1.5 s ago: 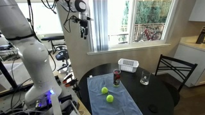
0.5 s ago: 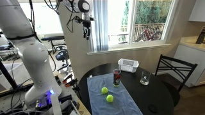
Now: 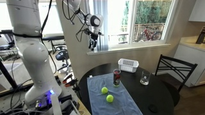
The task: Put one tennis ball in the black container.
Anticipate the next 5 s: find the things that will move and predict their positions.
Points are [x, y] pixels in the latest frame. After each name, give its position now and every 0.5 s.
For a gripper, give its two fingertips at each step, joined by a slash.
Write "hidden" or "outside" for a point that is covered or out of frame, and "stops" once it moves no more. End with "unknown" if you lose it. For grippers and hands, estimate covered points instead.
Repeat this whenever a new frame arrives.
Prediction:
gripper: [92, 51]/[90, 49] [96, 60]/[93, 59] [98, 67]/[95, 67] [98, 67]/[94, 66] [97, 72]/[94, 71] [96, 82]/[92, 81] [98, 86]/[94, 86] [99, 87]/[96, 86] [100, 87]/[97, 86] [103, 86]/[100, 84] [104, 91]/[102, 88]

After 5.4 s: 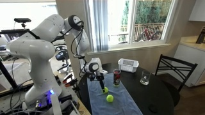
yellow-green tennis ball: [105, 90] [105, 90] [105, 90] [104, 90] [104, 88] [104, 86] [104, 83] [105, 75] [108, 69] [113, 67] [117, 67]
gripper: [104, 92]/[103, 89] [104, 90]/[103, 87] [105, 91]/[104, 87] [107, 91]/[106, 88] [105, 92]/[104, 89] [105, 92]/[105, 89] [104, 86]/[103, 84] [106, 78]/[105, 75] [109, 70]/[108, 68] [114, 69]/[113, 67] [118, 69]/[118, 67]

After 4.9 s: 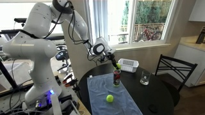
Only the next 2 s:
yellow-green tennis ball: [117, 66] [117, 67] [117, 68] [117, 75] [117, 79]

